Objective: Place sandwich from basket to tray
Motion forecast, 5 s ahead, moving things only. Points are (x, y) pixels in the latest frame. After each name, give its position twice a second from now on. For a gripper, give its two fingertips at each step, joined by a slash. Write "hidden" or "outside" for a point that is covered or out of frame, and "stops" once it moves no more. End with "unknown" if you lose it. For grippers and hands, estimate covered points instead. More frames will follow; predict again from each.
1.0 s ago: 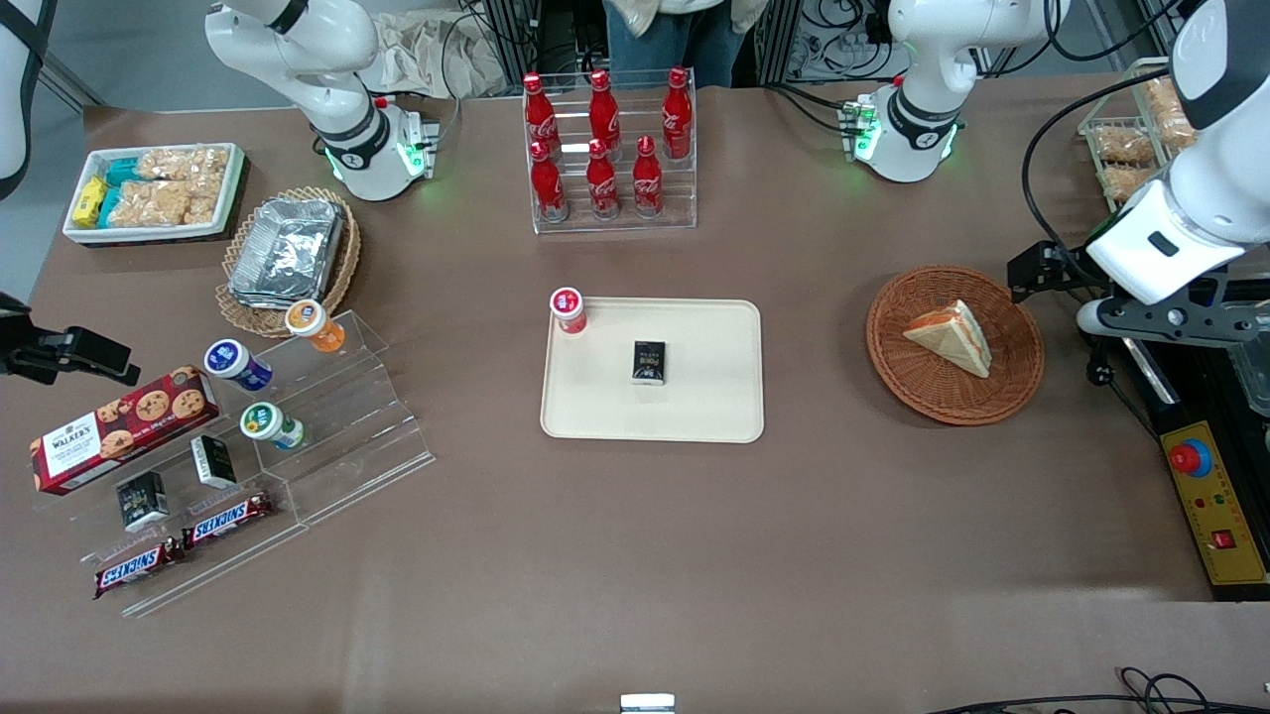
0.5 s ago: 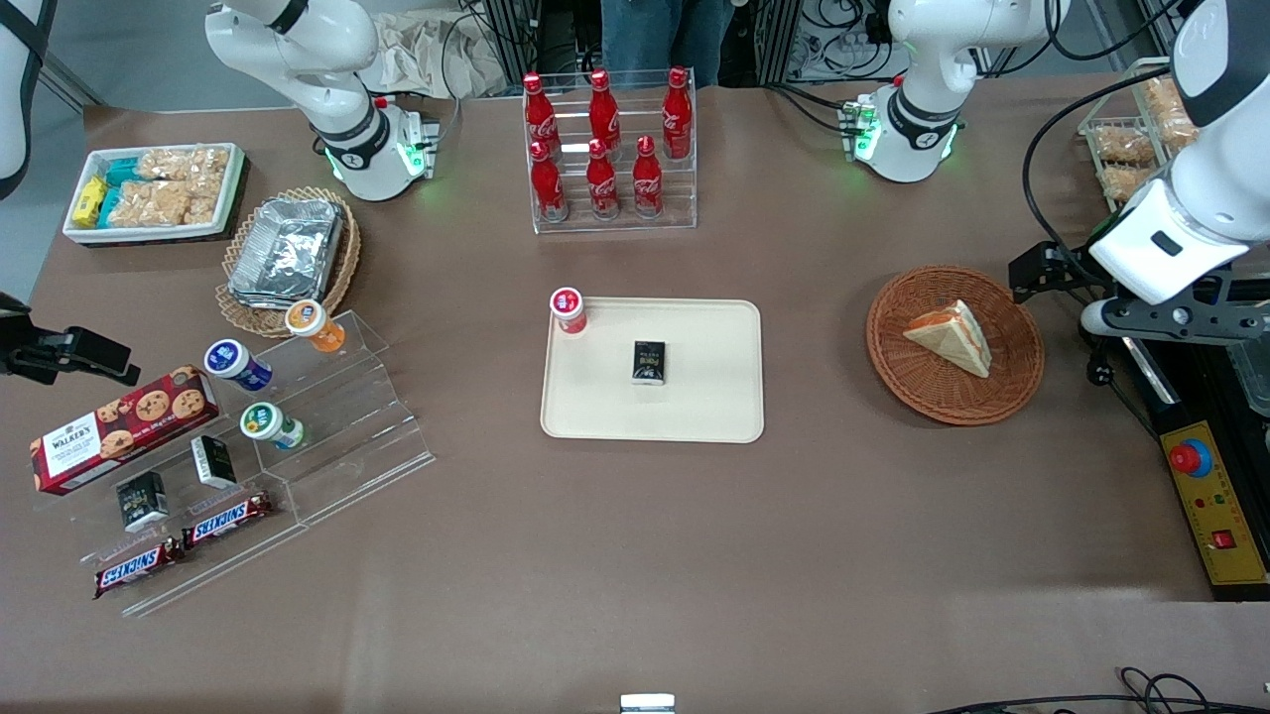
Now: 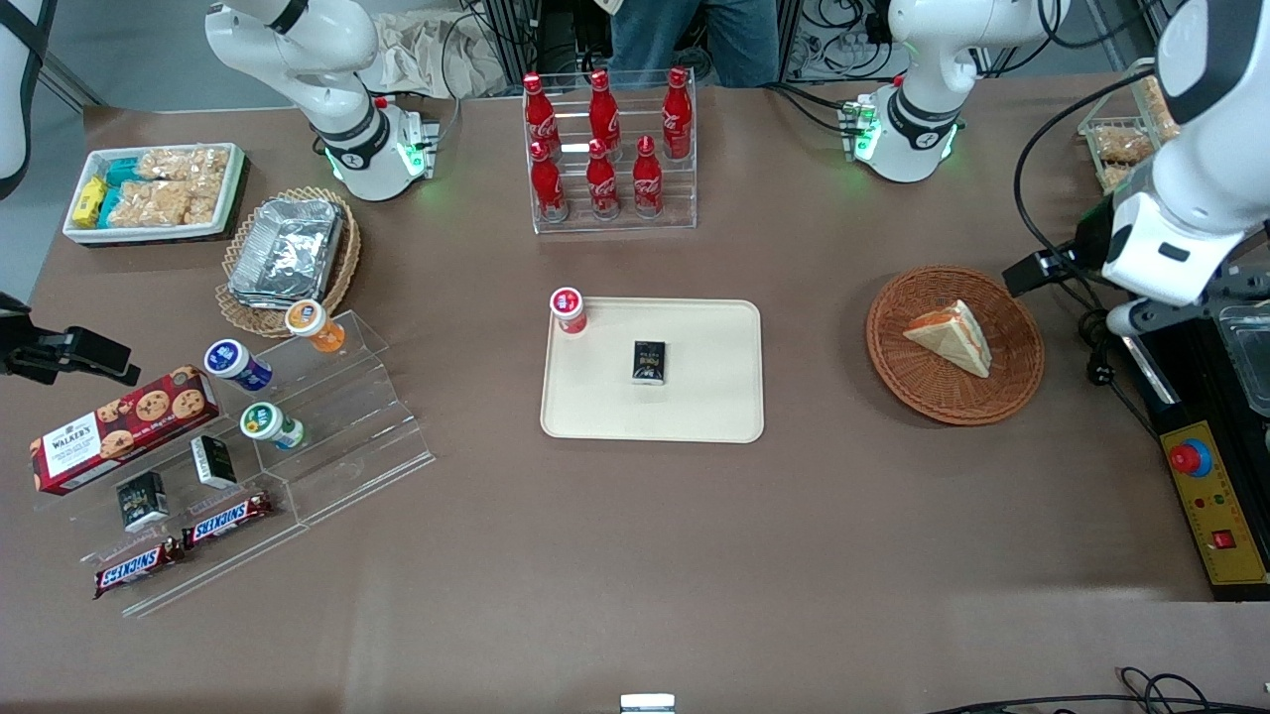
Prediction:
triangular sandwich: (950, 337) (950, 337) (950, 337) (950, 337) (950, 337) (950, 330) (944, 318) (877, 298) (795, 307) (761, 330) (747, 345)
gripper: (1013, 293)/(1083, 268) (1019, 247)/(1070, 208) (991, 294)/(1029, 253) (955, 334)/(985, 293) (946, 340)/(973, 300) (942, 336)/(956, 315) (941, 314)/(955, 299) (896, 275)/(910, 269) (765, 274)/(779, 273) (757, 311)/(770, 311) (745, 327)/(757, 329)

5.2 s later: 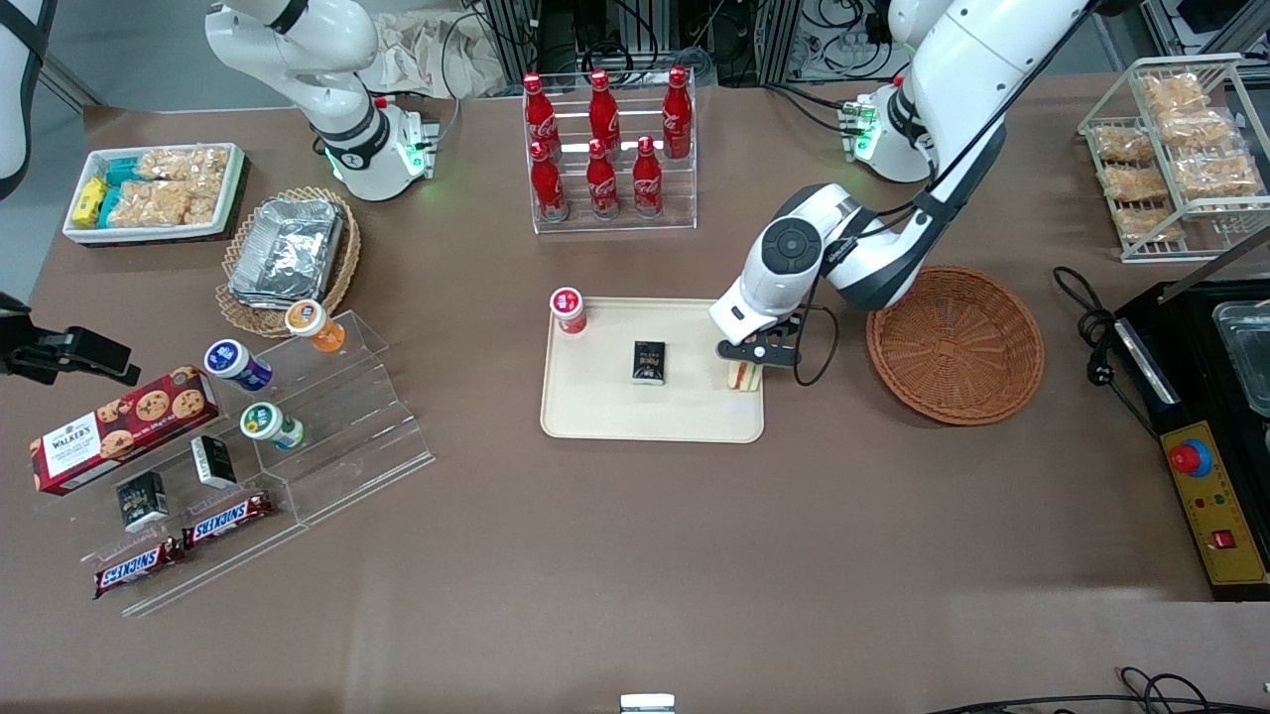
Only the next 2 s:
gripper: (744, 333)/(757, 334) (727, 338)/(772, 342) (731, 348)/(787, 341) (776, 343)/(843, 331) (976, 311)/(1052, 303)

